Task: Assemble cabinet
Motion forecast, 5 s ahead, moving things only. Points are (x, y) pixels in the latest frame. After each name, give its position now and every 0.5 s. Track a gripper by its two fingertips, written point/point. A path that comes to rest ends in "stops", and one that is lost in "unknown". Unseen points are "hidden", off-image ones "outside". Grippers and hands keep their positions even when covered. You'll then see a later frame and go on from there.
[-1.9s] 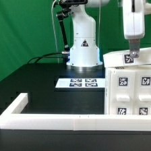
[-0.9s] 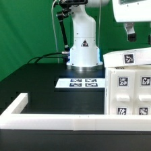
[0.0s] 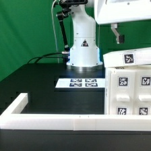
white cabinet top with tags: (131, 57) (131, 57) (131, 57) (131, 57) (131, 57) (132, 58) (133, 58) (134, 58) (135, 58) (134, 58) (133, 58)
gripper: (124, 43)/outside (120, 45)/outside (120, 45)/(148, 41) (126, 50)/(143, 45) (124, 58)/(140, 53) (126, 56)/(139, 53) (124, 56)/(141, 53) (121, 56)/(144, 54) (123, 55)/(147, 55) (125, 54)/(145, 55) (129, 54)/(140, 56)

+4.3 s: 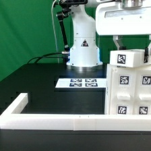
gripper: (124, 54)/(146, 55) (127, 54)/(144, 56) (131, 54)/(136, 56) (134, 55)/(130, 57) (136, 54)/(132, 58) (141, 45)/(140, 46) (137, 46)/outside (135, 45)/outside (128, 46)/outside (128, 46)/outside (128, 49)/outside

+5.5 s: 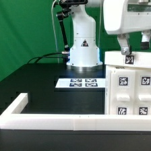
gripper: (128, 54)/(143, 50) (127, 58)/(141, 53) (127, 59)/(138, 55) (123, 59)/(141, 56) (120, 58)/(144, 57) (120, 58)/(144, 57) (122, 58)/(143, 58) (129, 57)/(141, 58) (133, 58)/(135, 59) (137, 57)/(130, 59) (137, 58)/(130, 60)

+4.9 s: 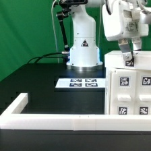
gripper: (137, 57)/(130, 59) (143, 50)/(134, 52) (143, 48)/(137, 48) (135, 49)/outside (130, 51)/outside (126, 51)/outside (127, 52)/outside (127, 53)/outside (126, 57)/(143, 53) (123, 61)/(141, 56) (124, 60)/(138, 57)

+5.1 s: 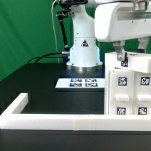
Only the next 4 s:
white cabinet top with tags: (132, 62) (135, 62) (132, 61) (130, 61) (131, 61) (132, 61) (130, 61) stops
white cabinet body with doors: (131, 93) (132, 93) (132, 93) (132, 92) (132, 92) (132, 91) (128, 91) stops
gripper: (123, 60)/(139, 57) (121, 59)/(143, 57) (120, 58)/(144, 58) (121, 58)/(144, 58) (123, 57)/(142, 58) (131, 57)/(137, 58) (133, 56)/(128, 60) (136, 55)/(131, 59) (146, 44)/(143, 46)

